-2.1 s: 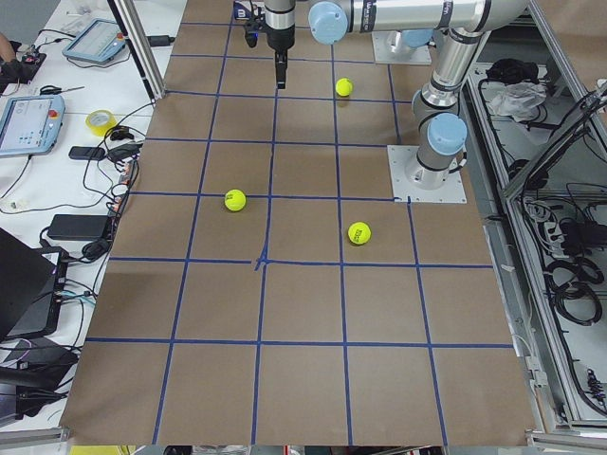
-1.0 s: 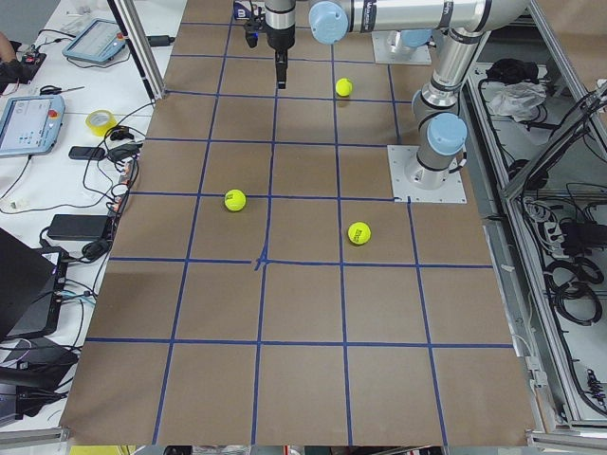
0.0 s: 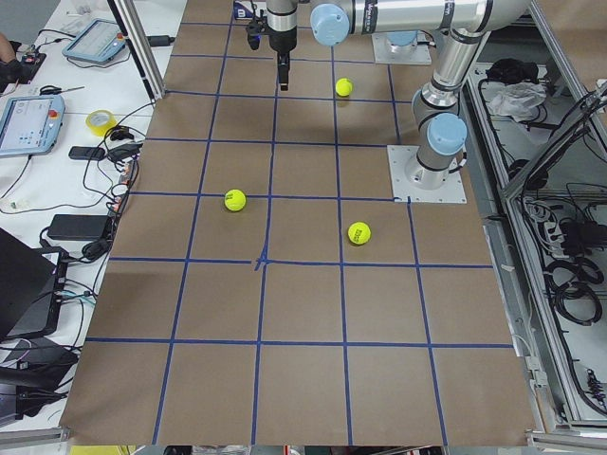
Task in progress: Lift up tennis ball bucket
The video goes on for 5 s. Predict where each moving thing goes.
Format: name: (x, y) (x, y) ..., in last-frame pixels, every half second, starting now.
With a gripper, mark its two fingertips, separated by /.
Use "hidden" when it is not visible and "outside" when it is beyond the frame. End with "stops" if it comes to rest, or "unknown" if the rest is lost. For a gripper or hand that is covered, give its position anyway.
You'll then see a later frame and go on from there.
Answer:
white and navy tennis ball can: (254, 10) (254, 10) (254, 10) (254, 10) (254, 10) (254, 10) (254, 10) (253, 8) (249, 7) (242, 16) (241, 40)
robot's right gripper: outside outside (251, 5)/outside (253, 14)/(257, 4) (256, 18)/(260, 8) (257, 19)/(260, 10) (257, 21)/(260, 11) (257, 19)/(259, 11) (254, 15)/(254, 9) (249, 24)/(246, 18) (245, 46)/(236, 41)

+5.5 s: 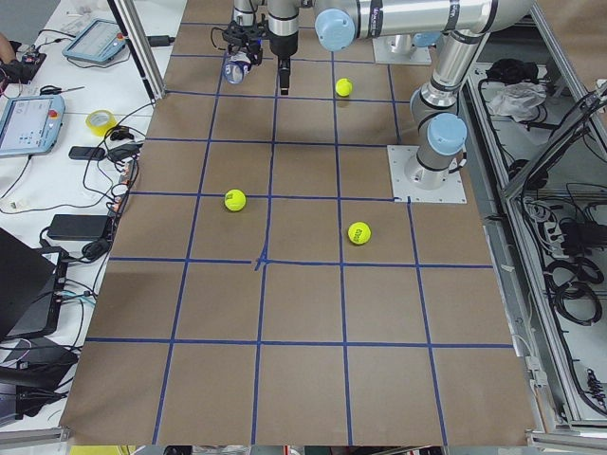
white and navy tennis ball can: (240, 64) (249, 79) (257, 95) (260, 99) (261, 101) (263, 104) (262, 107) stops
robot's left gripper: (285, 95)/(284, 75) (284, 98)/(283, 78) (284, 98)/(283, 78) (284, 98)/(283, 78) (284, 98)/(283, 78) (284, 98)/(283, 78) (284, 98)/(283, 78) (284, 98)/(283, 78) (282, 100)/(281, 80) (269, 107)/(269, 86) (254, 115)/(255, 92)
robot's right gripper: (250, 72)/(238, 67) (258, 90)/(244, 87) (266, 104)/(251, 101) (271, 112)/(256, 110) (271, 111)/(256, 108) (272, 110)/(254, 106) (273, 107)/(252, 102) (271, 84)/(250, 78) (276, 31)/(256, 25) outside outside

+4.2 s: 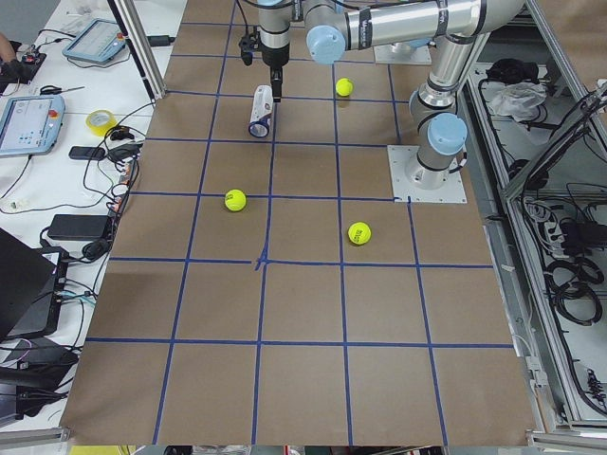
white and navy tennis ball can: (262, 111) (262, 111) (262, 111) (262, 111) (262, 111) (260, 111) (253, 113) (246, 114) (242, 113) (240, 108) (239, 101)
robot's left gripper: (277, 103)/(276, 82) (261, 113)/(262, 90) (252, 118)/(253, 94) (251, 125)/(254, 101) (254, 130)/(256, 106) (259, 131)/(259, 108) (259, 125)/(260, 115) (249, 113)/(249, 113) (240, 102)/(240, 102) (238, 94)/(238, 94) (239, 87)/(239, 87)
robot's right gripper: (283, 3)/outside outside outside outside outside stops

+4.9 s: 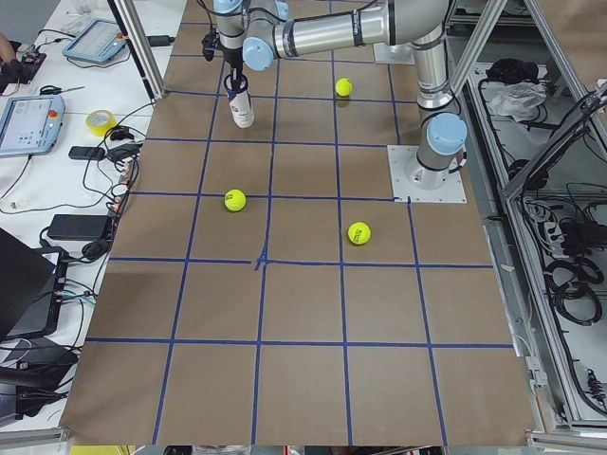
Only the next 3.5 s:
robot's left gripper: (239, 87)/(239, 87) (237, 88)/(237, 88) (237, 91)/(238, 77) (240, 80)/(242, 61) (242, 67)/(244, 47) (252, 77)/(254, 57) (265, 87)/(266, 66) (269, 88)/(270, 68)

